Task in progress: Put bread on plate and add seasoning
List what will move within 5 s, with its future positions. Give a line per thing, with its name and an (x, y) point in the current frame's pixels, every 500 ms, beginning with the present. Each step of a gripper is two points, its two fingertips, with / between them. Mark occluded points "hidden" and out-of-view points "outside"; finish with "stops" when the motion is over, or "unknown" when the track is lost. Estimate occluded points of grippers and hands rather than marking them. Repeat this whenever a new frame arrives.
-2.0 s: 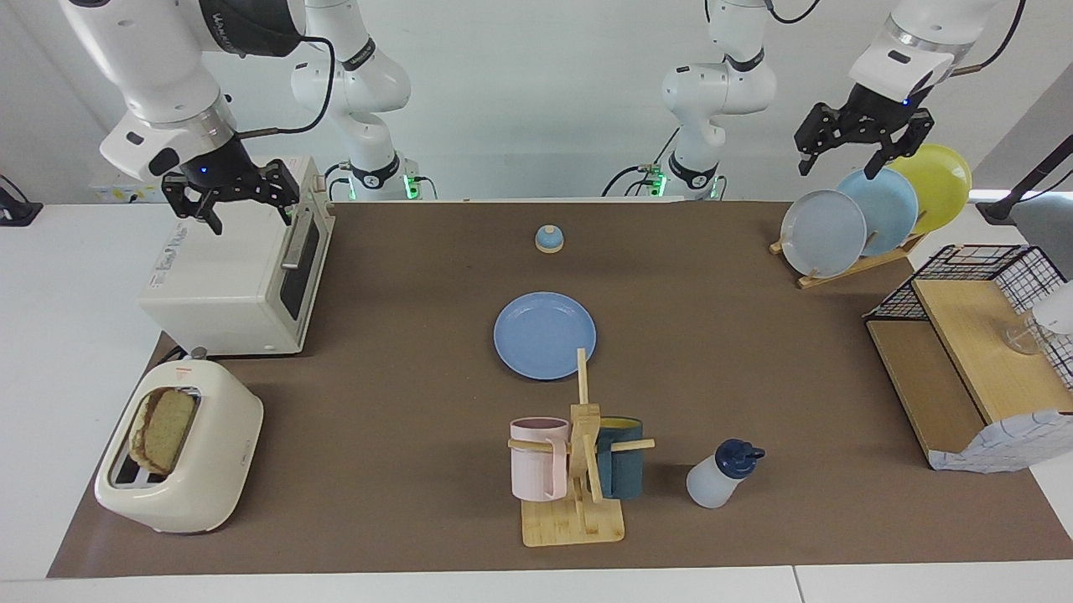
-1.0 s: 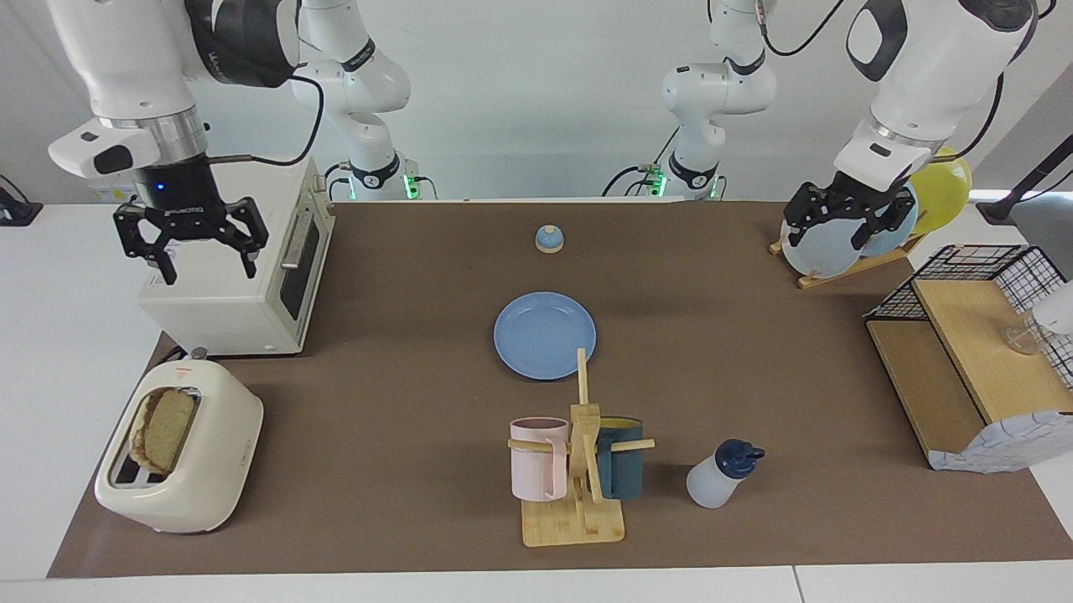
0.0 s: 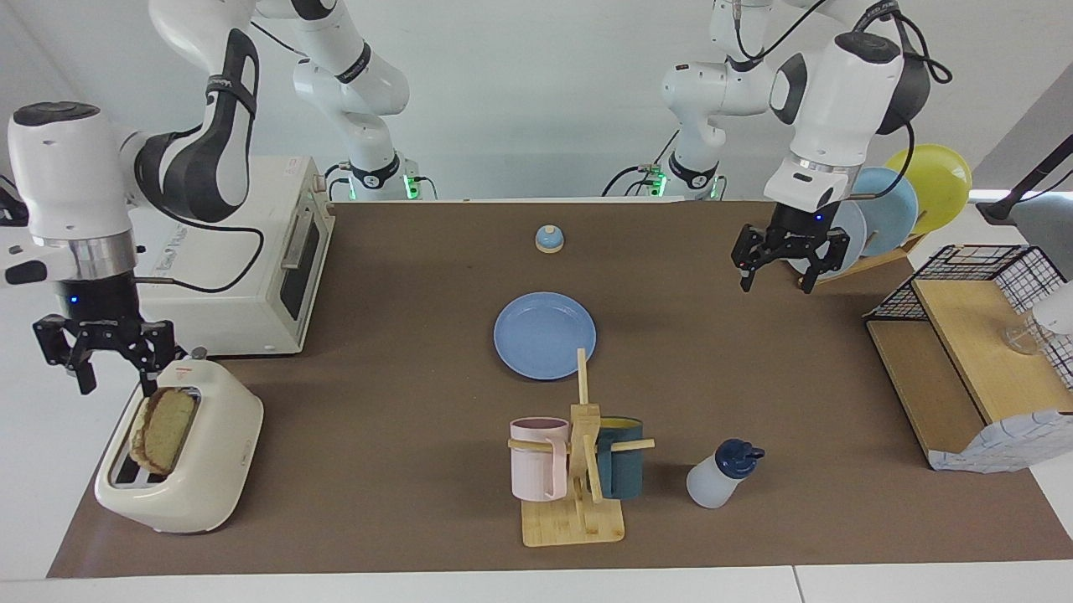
slice of bread: (163, 432) (163, 432) (163, 434) (153, 375) (259, 279) (420, 274) (540, 286) (566, 312) (558, 315) (547, 316) (534, 321)
seasoning bottle with blue cap: (721, 474) (721, 474) (721, 474) (721, 474) (721, 474) (721, 474) (721, 476) (721, 479) (738, 467) (759, 418) (745, 335)
robot's left gripper: (751, 287)/(807, 288) (692, 360)/(744, 365) (676, 415)/(725, 414) (675, 454)/(727, 447) (702, 468)/(752, 458) (697, 480)/(748, 471) (692, 487)/(742, 478) (703, 493)/(732, 488) (723, 490)/(750, 485) (745, 437)/(775, 437) (737, 332)/(765, 344)
robot's right gripper: (91, 392)/(149, 394) (109, 409)/(161, 410) (136, 427)/(160, 427) (130, 380)/(137, 380) (240, 257)/(247, 256) (411, 258)/(416, 257) (535, 271)/(539, 271) (559, 302)/(563, 301) (551, 305)/(555, 305) (531, 308)/(538, 307) (503, 311)/(533, 308)

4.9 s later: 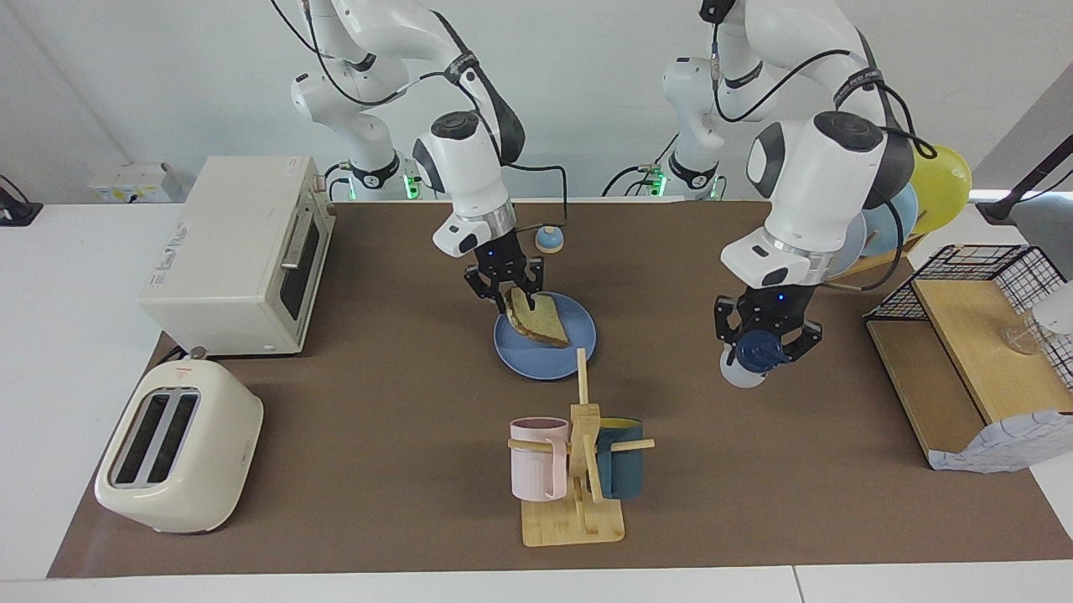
seasoning bottle with blue cap: (751, 357) (729, 281) (666, 241) (655, 230) stops
robot's left gripper: (734, 364)/(764, 373) (720, 278)/(742, 295) (660, 242)/(671, 261) (651, 230)/(659, 249) stops
robot's right gripper: (506, 311)/(533, 308) (494, 308)/(540, 302) (484, 304)/(533, 301) (509, 235)/(559, 226) (568, 201)/(598, 191) (617, 203)/(641, 193) (621, 204)/(640, 196) (625, 204)/(632, 201) (632, 206)/(638, 204) (632, 207)/(638, 206) (629, 215)/(634, 213)

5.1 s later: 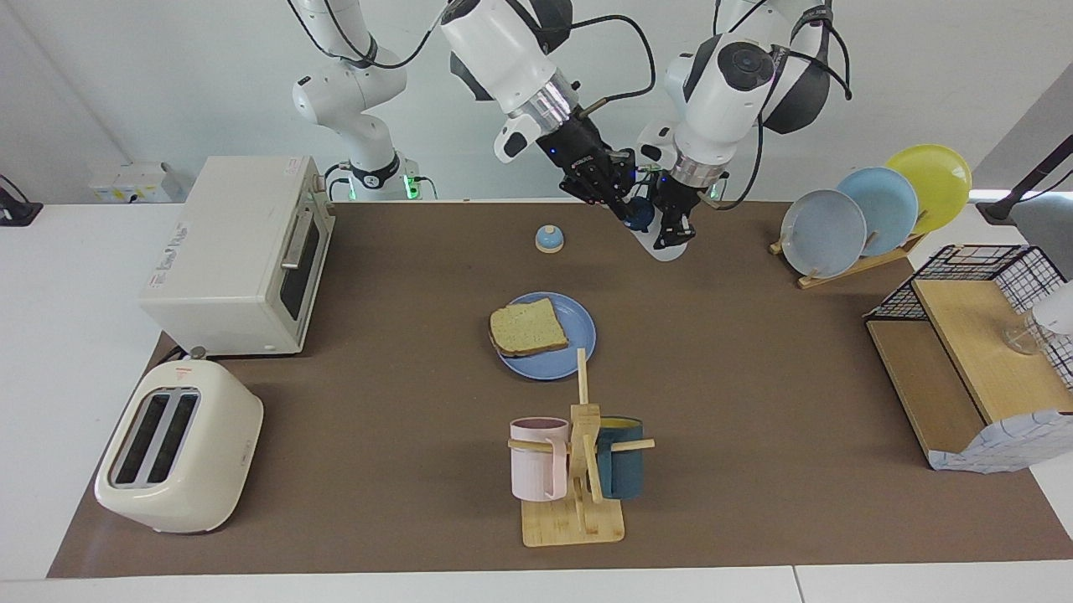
seasoning bottle with blue cap: (655, 230) (667, 236) (667, 253) (631, 272) (619, 279) (610, 297) (597, 300) (579, 282) (608, 302) (585, 289) (580, 286)
robot's left gripper: (651, 228)/(659, 247) (671, 235)/(680, 253) (669, 254)/(678, 270) (641, 269)/(647, 285) (623, 279)/(625, 294) (627, 296)/(625, 309) (621, 300)/(615, 313) (594, 277)/(587, 289) (630, 301)/(625, 314) (601, 285)/(594, 297) (599, 284)/(593, 296)
robot's right gripper: (627, 216)/(635, 214) (585, 227)/(628, 218) (431, 260)/(482, 260) (276, 222)/(337, 225) (256, 237)/(318, 238) (247, 227)/(310, 225) (234, 227)/(298, 225) (225, 227)/(288, 226) (215, 238)/(279, 236) stops

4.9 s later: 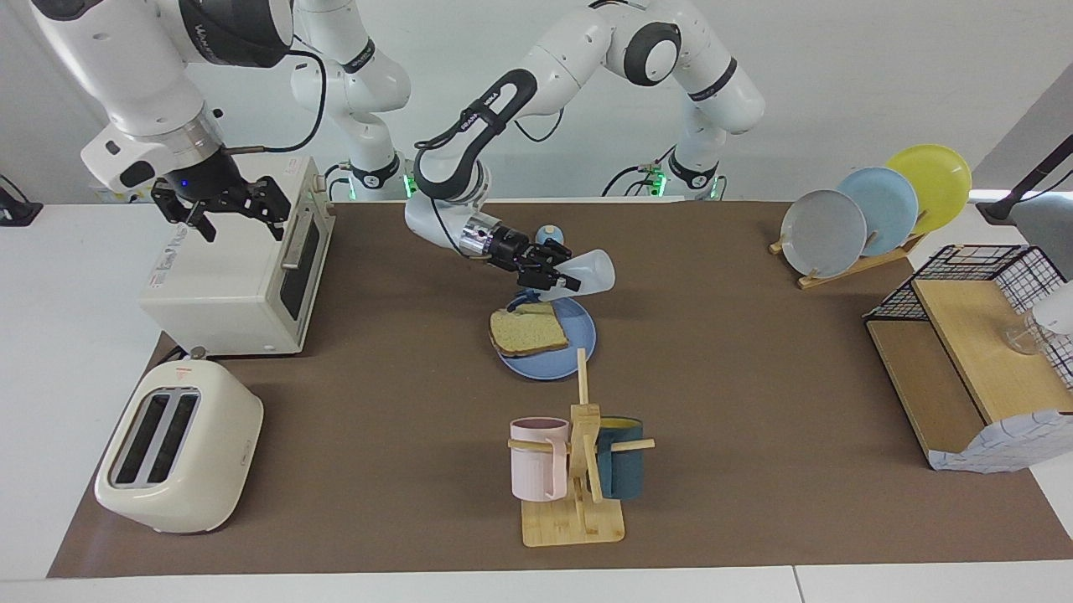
seasoning bottle with blue cap: (570, 278) (606, 308) (598, 304) (611, 302) (669, 309) (721, 344) (735, 398) (725, 430) (720, 456) (726, 463) (724, 467)
robot's left gripper: (587, 276)/(580, 287) (627, 307)/(624, 320) (592, 287)/(585, 299) (626, 311)/(625, 323) (680, 303)/(693, 313) (713, 348)/(740, 356) (726, 406)/(756, 411) (707, 445)/(736, 449) (706, 464)/(733, 469) (709, 472)/(735, 476) (710, 476)/(737, 482)

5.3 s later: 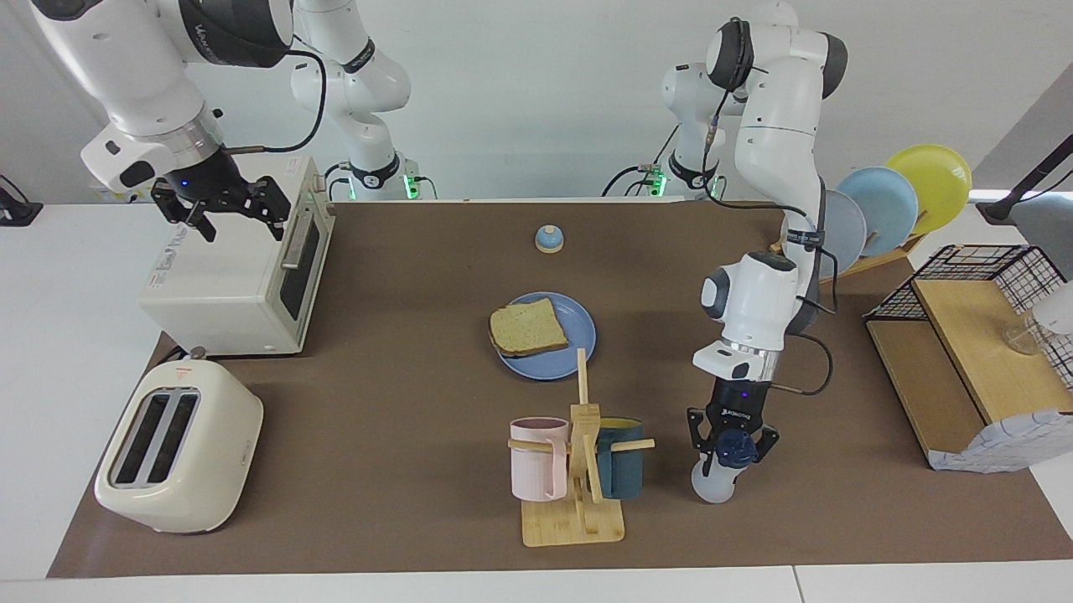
robot's left gripper: (710, 475)/(734, 481) (704, 471)/(736, 479) (699, 464)/(751, 476) (700, 462)/(753, 475) (710, 458)/(764, 468) (709, 401)/(762, 411) (644, 336)/(695, 348) (669, 268)/(725, 280) (754, 230)/(813, 237) (791, 229)/(849, 232) (802, 184)/(864, 184)

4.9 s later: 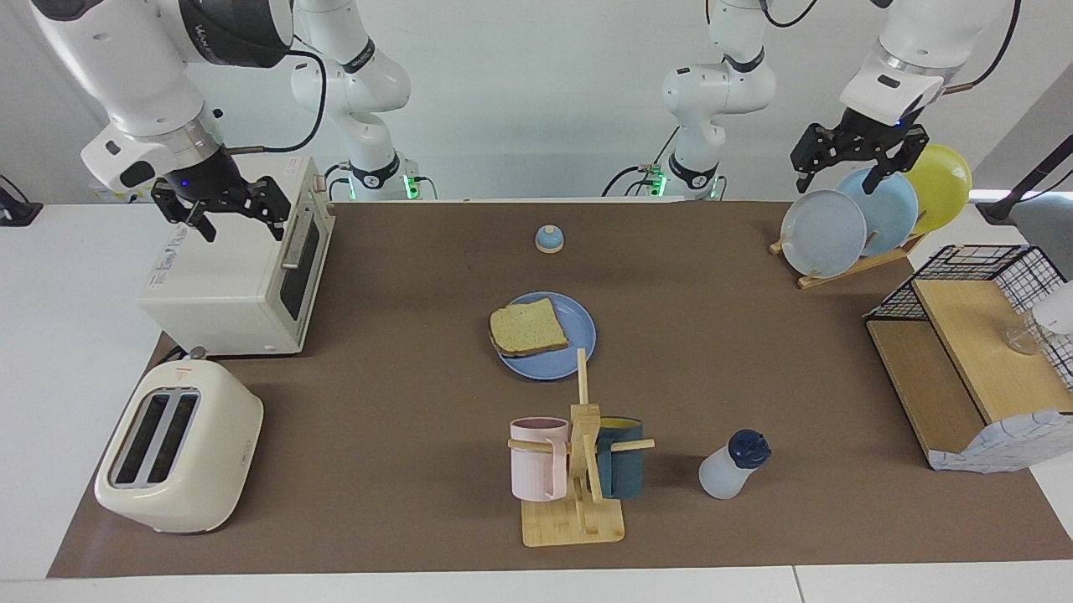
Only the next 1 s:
robot's left gripper: (805, 189)/(867, 189) (795, 209)/(854, 210) (791, 203)/(849, 205)

